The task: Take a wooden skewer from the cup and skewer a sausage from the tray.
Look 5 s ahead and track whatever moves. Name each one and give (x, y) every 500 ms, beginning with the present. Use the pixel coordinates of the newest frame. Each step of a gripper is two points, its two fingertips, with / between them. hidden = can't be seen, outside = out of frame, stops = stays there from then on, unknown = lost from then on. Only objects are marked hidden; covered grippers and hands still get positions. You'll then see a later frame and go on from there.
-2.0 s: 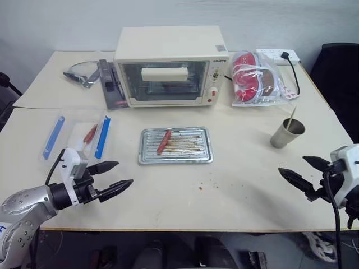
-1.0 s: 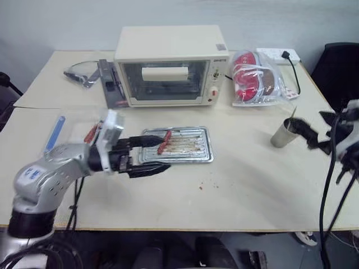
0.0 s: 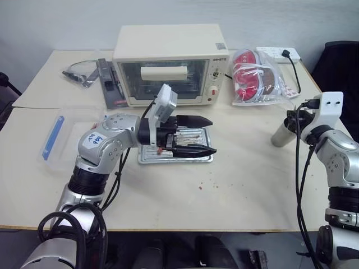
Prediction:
wooden skewer: (288, 124) (301, 112) (236, 100) (211, 107) (204, 106) (202, 108) (205, 105) (205, 104) (159, 114) (113, 124) (103, 126)
red sausage: (164, 142) (164, 142) (164, 142) hidden hidden hidden hidden hidden hidden (158, 143) (155, 143)
left gripper: (213, 123)/(217, 151) (206, 122)/(213, 148) (192, 114)/(206, 136) (196, 112)/(209, 127) (197, 112)/(207, 119) (199, 110)/(209, 117) (201, 105)/(209, 110) (203, 105)/(205, 107) (152, 117)/(154, 119) (102, 128)/(104, 130) (90, 131)/(92, 134)
right gripper: (287, 112)/(291, 110) (300, 99)/(303, 96) (247, 76)/(249, 73) (221, 84)/(223, 81) (214, 84)/(217, 81) (212, 85)/(214, 83) (216, 83)/(218, 80) (216, 84)/(218, 81) (191, 106)/(199, 101) (166, 128)/(179, 122) (151, 137)/(165, 131)

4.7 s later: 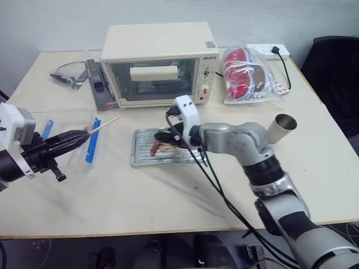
wooden skewer: (102, 127) (104, 126) (107, 125) (108, 125) (109, 124) (110, 124) (111, 122) (110, 122) (125, 131) (155, 152) (165, 158)
red sausage: (156, 143) (154, 143) (152, 143) (150, 142) (151, 143) (153, 144) (153, 143) (151, 143) (174, 147) (208, 155) (206, 158)
left gripper: (89, 132)/(91, 134) (91, 131)/(93, 134) (93, 131)/(96, 134) (95, 130)/(97, 133) (96, 130)/(98, 133) (97, 129)/(99, 132) (97, 128)/(100, 131) (97, 127)/(100, 129) (111, 134)/(113, 137) (141, 151)/(141, 154) (151, 155)/(151, 159)
right gripper: (154, 136)/(168, 129) (149, 139)/(163, 133) (144, 142)/(159, 136) (143, 144)/(155, 139) (146, 146)/(155, 140) (149, 147)/(155, 141) (150, 148)/(156, 141) (150, 147)/(155, 140) (175, 152)/(178, 144) (210, 160)/(211, 151) (208, 163)/(209, 154)

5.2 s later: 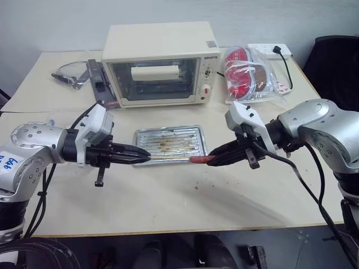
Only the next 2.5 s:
wooden skewer: (165, 157) (171, 157) (177, 158) (145, 136) (81, 136) (49, 133)
red sausage: (205, 160) (200, 159) (201, 159) (167, 127) (94, 117) (58, 112)
left gripper: (151, 155)/(151, 159) (157, 154)/(157, 158) (162, 154)/(162, 158) (132, 140)/(133, 143) (72, 146)/(75, 148) (43, 141)/(46, 143)
right gripper: (207, 164)/(208, 155) (203, 164)/(204, 154) (200, 169)/(199, 155) (214, 143)/(211, 121) (216, 122)/(215, 100) (209, 132)/(208, 106)

